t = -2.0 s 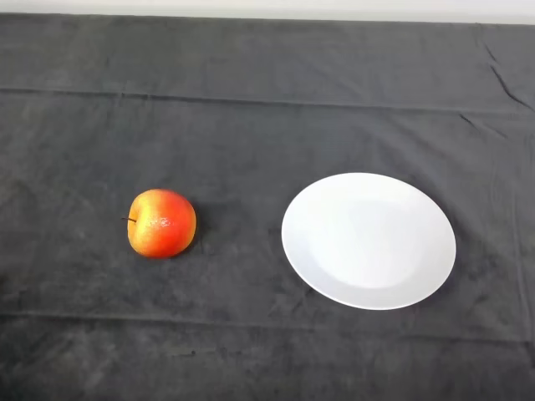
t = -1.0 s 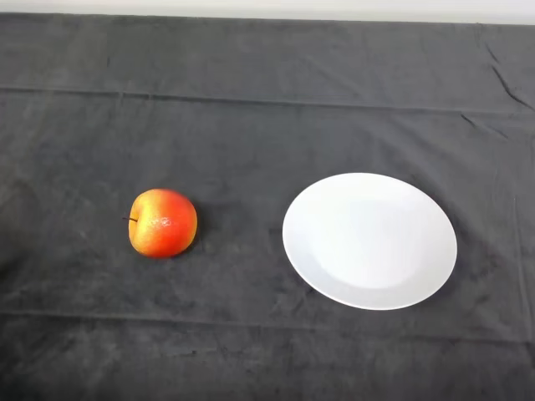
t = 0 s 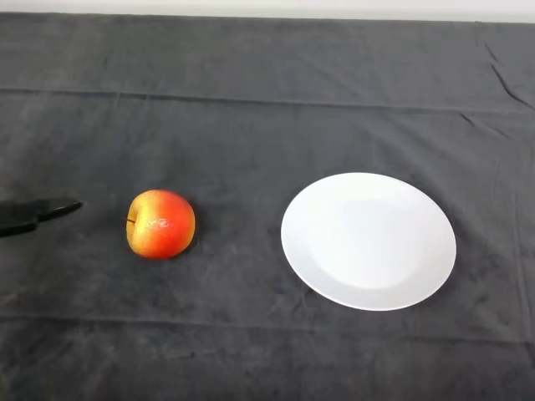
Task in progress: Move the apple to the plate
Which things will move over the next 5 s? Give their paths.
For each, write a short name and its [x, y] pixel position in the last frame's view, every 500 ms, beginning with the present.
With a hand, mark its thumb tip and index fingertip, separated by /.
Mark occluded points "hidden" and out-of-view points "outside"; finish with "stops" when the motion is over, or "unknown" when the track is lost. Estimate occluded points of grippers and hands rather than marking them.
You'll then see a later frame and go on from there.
red-yellow apple: [161, 224] [161, 224] [161, 224] [161, 224] [160, 217] [167, 209] [220, 185] [272, 169] [319, 176] [356, 203] [372, 218]
black robot hand: [81, 204]/[0, 71] [137, 209]/[2, 67] [187, 236]/[79, 90] [208, 261]/[121, 115] [204, 235]/[196, 173] [211, 226]/[206, 181] [265, 211]/[261, 162] [312, 199]/[317, 150] [359, 210]/[367, 160] [393, 241]/[406, 192] [406, 260]/[423, 211]

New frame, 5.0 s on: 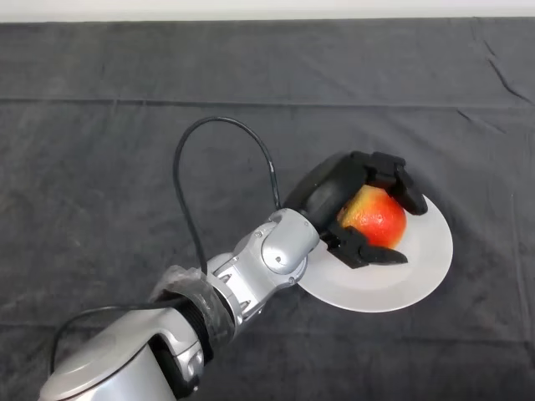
red-yellow apple: [372, 218] [382, 238] [376, 244] [369, 246] [383, 247] [367, 241] [367, 240] [380, 247] [373, 247] [372, 247] [377, 247]
black robot hand: [406, 260]/[423, 211] [402, 290]/[424, 152] [349, 224]/[354, 52] [260, 134]/[203, 0] [145, 115]/[17, 0] [35, 106]/[0, 0] outside outside outside outside outside

